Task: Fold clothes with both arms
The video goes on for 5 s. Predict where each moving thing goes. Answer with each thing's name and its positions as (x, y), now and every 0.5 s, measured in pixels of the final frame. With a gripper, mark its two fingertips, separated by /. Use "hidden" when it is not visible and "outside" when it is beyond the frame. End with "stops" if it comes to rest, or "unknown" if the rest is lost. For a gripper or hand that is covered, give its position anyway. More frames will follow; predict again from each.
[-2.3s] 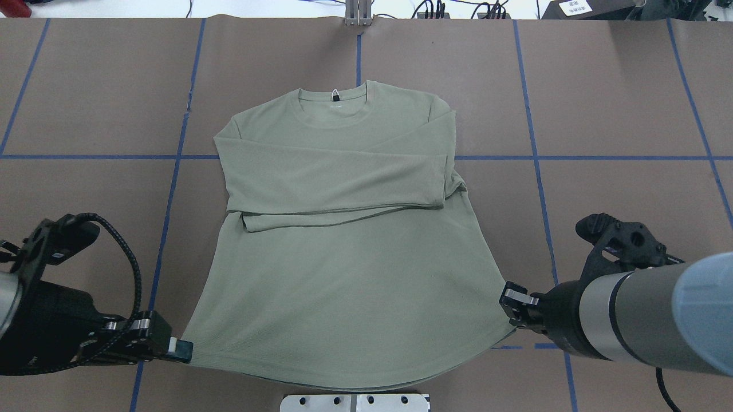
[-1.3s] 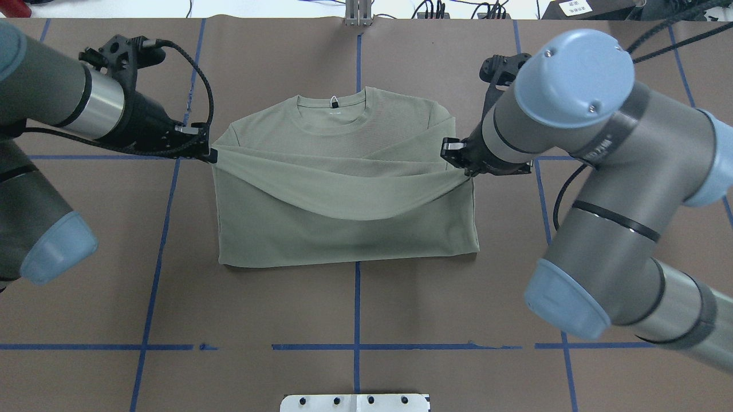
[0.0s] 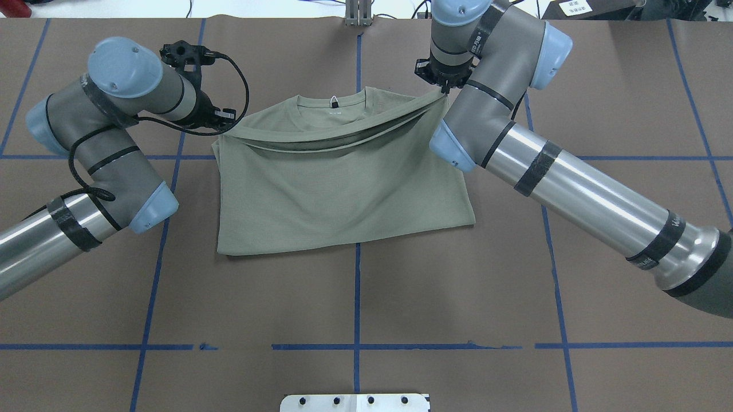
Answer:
olive green long-sleeve shirt: (344, 174) (343, 173) (343, 172) (342, 172) (342, 172) (342, 172) (342, 172) (342, 172) (342, 172) (341, 171) (326, 165)
robot's left gripper: (223, 126)/(223, 126) (223, 122)/(224, 122) (214, 115)/(215, 115) (208, 112)/(225, 115) (189, 132)/(227, 139) (198, 209)/(234, 209) (212, 234)/(241, 230) (215, 239)/(242, 235) (221, 245)/(244, 242) (232, 242)/(233, 242) (195, 203)/(196, 203)
robot's right gripper: (445, 89)/(446, 89) (450, 91)/(451, 91) (448, 97)/(449, 97) (440, 101)/(452, 102) (436, 85)/(476, 85) stops

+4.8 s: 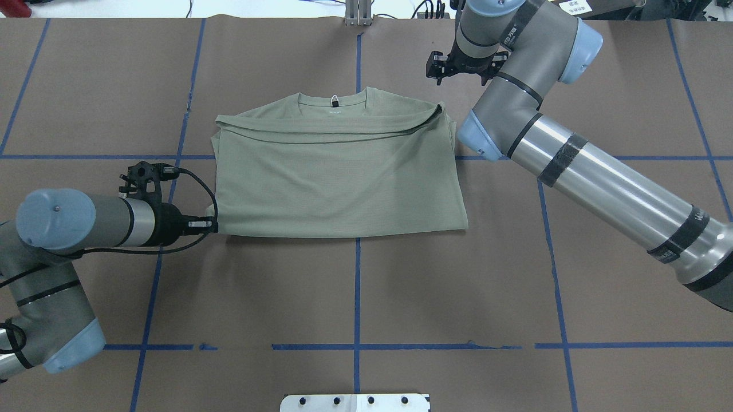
olive green long-sleeve shirt: (340, 169) (304, 158) (275, 143) (262, 134) (260, 134) (260, 134) (260, 134) (260, 134) (260, 134) (269, 142) (307, 174)
robot's left gripper: (217, 226)/(218, 226) (162, 156)/(164, 156) (163, 81)/(164, 81) (150, 50)/(158, 54) (131, 48)/(163, 60) (126, 51)/(161, 63) stops
robot's right gripper: (440, 82)/(480, 82) (441, 82)/(481, 83) (441, 83)/(481, 83) (427, 87)/(467, 89) (371, 112)/(408, 125) (343, 145)/(368, 156) (341, 154)/(362, 161) (349, 158)/(366, 164) (356, 162)/(357, 163) (360, 160)/(361, 160) (404, 189)/(405, 189)

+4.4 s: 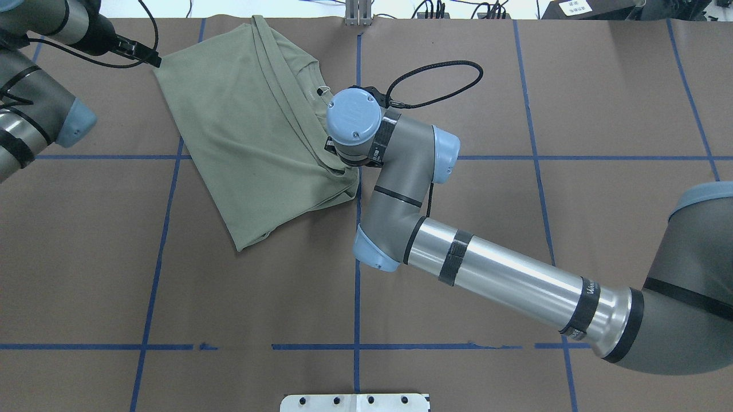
olive green long-sleeve shirt: (260, 134) (298, 166) (336, 199) (348, 219) (351, 226) stops
robot's right gripper: (358, 160)/(358, 160) (391, 176)/(391, 176) (425, 256)/(425, 256) (415, 315)/(415, 315) (413, 300)/(434, 303) (387, 295)/(434, 286) (378, 313)/(421, 295) (388, 321)/(416, 307) (386, 323)/(408, 311) (389, 323)/(402, 316) (394, 321)/(398, 318)

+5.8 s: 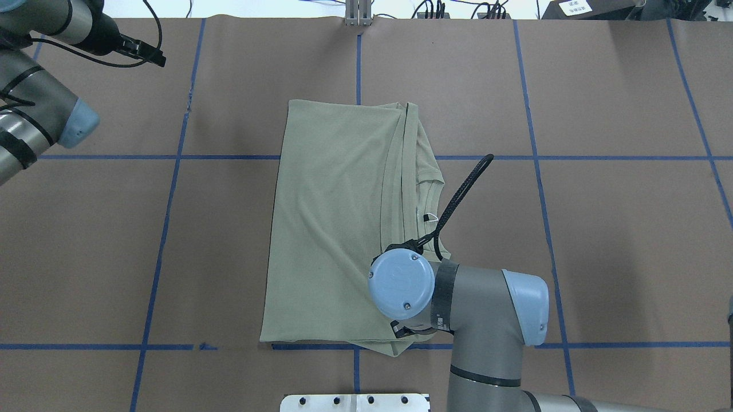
robot's left gripper: (129, 51)/(164, 62) (130, 51)/(165, 62) (130, 51)/(165, 62) (130, 51)/(165, 62) (130, 51)/(165, 62) (130, 51)/(165, 62) (130, 51)/(165, 62) (130, 51)/(165, 62) (131, 49)/(166, 61) (139, 63)/(174, 69) (146, 147)/(180, 145)
robot's right gripper: (431, 322)/(434, 321) (430, 328)/(446, 322) (397, 308)/(439, 291) (386, 304)/(423, 289) (399, 301)/(407, 298) (402, 300)/(405, 299) (417, 297)/(417, 297) (448, 312)/(448, 312) (433, 314)/(456, 310) (413, 262)/(460, 258) (402, 239)/(447, 246)

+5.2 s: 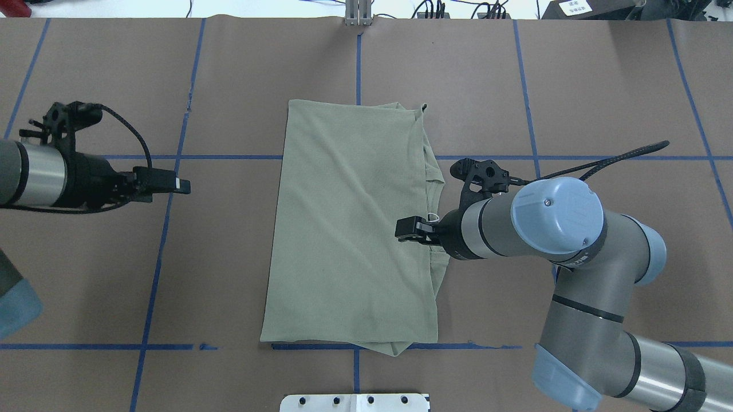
robot's left gripper: (156, 195)/(191, 188) (210, 270)/(244, 253) (246, 299)/(275, 278) (251, 314)/(277, 295) (256, 327)/(283, 309) (262, 334)/(288, 317) (262, 334)/(288, 318) (265, 334)/(290, 318) (277, 329)/(290, 321) (280, 327)/(288, 322) (286, 325)/(287, 324)
robot's right gripper: (402, 236)/(446, 247) (402, 234)/(445, 247) (402, 234)/(445, 247) (401, 234)/(444, 247) (401, 234)/(444, 247) (401, 234)/(444, 248) (401, 234)/(444, 248) (401, 234)/(444, 248) (402, 234)/(445, 248) (410, 238)/(448, 260) (405, 290)/(436, 315)

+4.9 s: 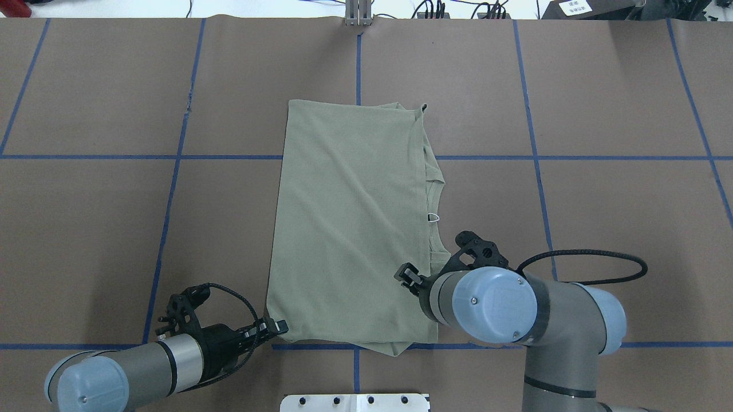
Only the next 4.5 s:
olive green long-sleeve shirt: (354, 227) (354, 227) (354, 227) (354, 227) (352, 232) (350, 237) (349, 243) (349, 230) (351, 214) (349, 204)
robot's left gripper: (286, 325)/(287, 324) (286, 325)/(288, 325) (287, 325)/(288, 325) (287, 325)/(288, 325) (288, 325)/(289, 324) (290, 327)/(291, 326) (276, 336)/(277, 336) (273, 296)/(275, 295) (290, 211)/(291, 211) (284, 162)/(286, 162)
robot's right gripper: (406, 283)/(437, 308) (405, 315)/(436, 339) (405, 313)/(434, 336) (406, 314)/(430, 334) (413, 320)/(420, 326) (412, 313)/(414, 315) (417, 303)/(419, 306) (414, 280)/(417, 282) (406, 219)/(409, 221) (395, 175)/(398, 177)

